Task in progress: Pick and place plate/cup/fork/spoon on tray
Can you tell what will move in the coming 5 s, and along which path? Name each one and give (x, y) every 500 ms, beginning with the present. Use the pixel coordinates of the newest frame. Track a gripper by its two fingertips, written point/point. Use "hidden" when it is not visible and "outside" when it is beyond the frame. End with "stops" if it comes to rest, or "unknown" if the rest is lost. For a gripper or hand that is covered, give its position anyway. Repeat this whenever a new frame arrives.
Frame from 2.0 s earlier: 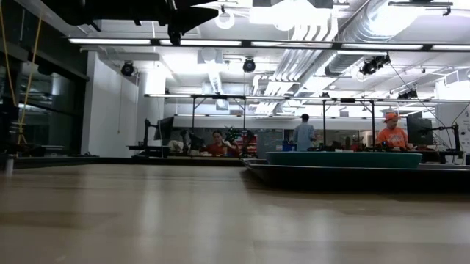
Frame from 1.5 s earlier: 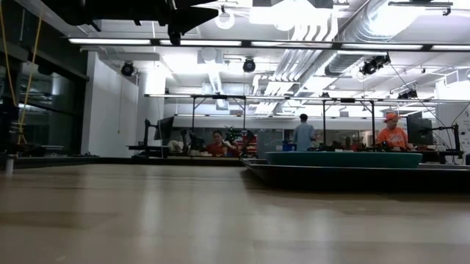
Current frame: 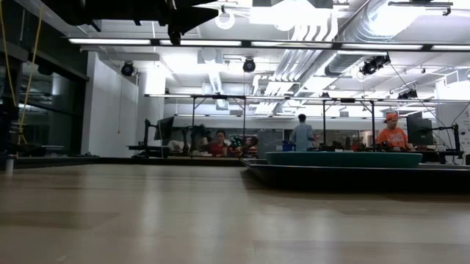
spoon with wooden handle: hidden hidden hidden (461, 12) (363, 57) (328, 67) (305, 68) (299, 69) (295, 71) stops
robot's left gripper: (219, 12)/outside (219, 10)/outside (218, 8)/outside outside (214, 6)/outside (218, 31)/(220, 19) (241, 49)/(245, 30) (253, 66)/(259, 42) (251, 68)/(259, 45) (251, 73)/(260, 52) (253, 69)/(257, 61)
robot's right gripper: outside outside outside outside (370, 70)/(370, 70) (337, 76)/(337, 76) (313, 77)/(313, 77) (306, 80)/(306, 80) stops

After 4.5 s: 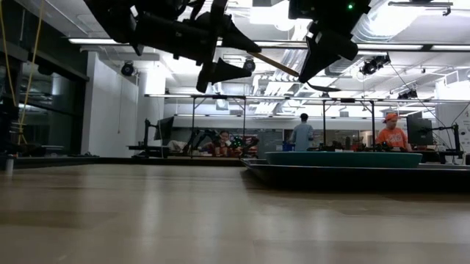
spoon with wooden handle: (292, 73) (294, 74) (295, 76) (281, 82) (271, 71) (284, 62) (290, 65) (291, 66) (303, 85) (330, 132) (325, 143)
robot's left gripper: (251, 73)/(260, 52) (253, 69)/(257, 61) (253, 67)/(255, 64) (245, 72)/(246, 70) (231, 56)/(231, 54) (246, 52)/(247, 50) (251, 56)/(252, 53) (250, 60)/(252, 53) (241, 68)/(245, 57) (241, 73)/(245, 61) (242, 73)/(246, 60)
robot's right gripper: (303, 81)/(303, 81) (302, 81)/(302, 81) (301, 81)/(301, 80) (326, 61)/(328, 59) (337, 55)/(344, 68) (326, 56)/(332, 74) (323, 64)/(327, 75) (325, 69)/(325, 69) (342, 71)/(342, 71) (365, 118)/(365, 118) (347, 130)/(347, 130)

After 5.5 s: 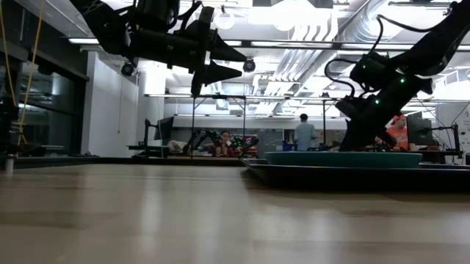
robot's left gripper: (242, 73)/(246, 61) (242, 73)/(246, 61) (242, 73)/(246, 61) (242, 73)/(246, 61) (242, 73)/(246, 61) (241, 74)/(246, 63) (240, 78)/(245, 67) (243, 68)/(247, 57) (245, 62)/(248, 51) (233, 42)/(235, 31) (229, 25)/(230, 11)
robot's right gripper: (340, 152)/(340, 152) (347, 157)/(347, 157) (344, 155)/(344, 155) (345, 157)/(345, 157) (344, 156)/(347, 157) (338, 140)/(342, 142) (341, 106)/(344, 111) (343, 99)/(345, 105) stops

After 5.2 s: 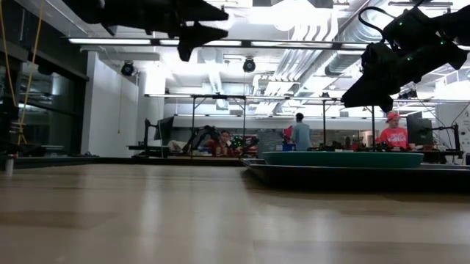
robot's left gripper: (228, 33)/(228, 18) (179, 51)/(166, 31) (45, 32)/outside outside outside outside outside outside outside outside outside
robot's right gripper: (343, 97)/(345, 104) (343, 97)/(345, 104) (343, 98)/(345, 104) (346, 104)/(348, 110) (346, 104)/(348, 110) (346, 104)/(349, 111) (346, 105)/(349, 111) (355, 119)/(360, 123) stops

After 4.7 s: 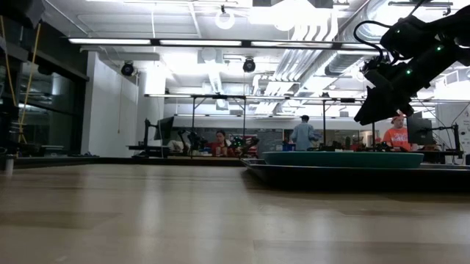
blue textured cup: hidden hidden (167, 74) (217, 90) (256, 118) (261, 132) (264, 136) (266, 138) stops
robot's left gripper: outside outside (114, 50)/(114, 50) (217, 66)/(217, 66) (249, 108)/(249, 108) (256, 113)/(256, 113) (253, 121)/(253, 121) (255, 124)/(255, 125) (256, 121)/(256, 124) (262, 115)/(263, 120) (263, 107)/(263, 112)
robot's right gripper: (355, 119)/(360, 122) (355, 119)/(360, 122) (351, 110)/(354, 117) (344, 96)/(344, 104) (341, 99)/(343, 106) (340, 99)/(342, 105) (340, 98)/(342, 105) (339, 97)/(341, 104) (339, 97)/(341, 104) (337, 93)/(338, 100) (335, 90)/(337, 98)

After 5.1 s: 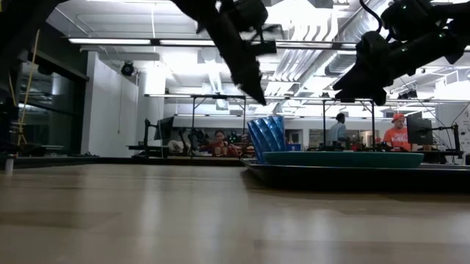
blue textured cup: (268, 140) (268, 140) (268, 140) (268, 140) (285, 120) (301, 100) (318, 80) (340, 102) (362, 124) (368, 138) (368, 142)
robot's left gripper: (262, 102)/(263, 106) (255, 13)/(256, 3) (222, 18)/(223, 6) (205, 39)/(208, 30) stops
robot's right gripper: (334, 88)/(336, 96) (324, 63)/(326, 74) (301, 89)/(308, 96) (278, 111)/(287, 116) (278, 132)/(288, 135) (288, 132)/(289, 132) (326, 79)/(326, 80) (382, 93)/(382, 93) (380, 117)/(380, 117) (379, 133)/(379, 133) (379, 136)/(381, 136)

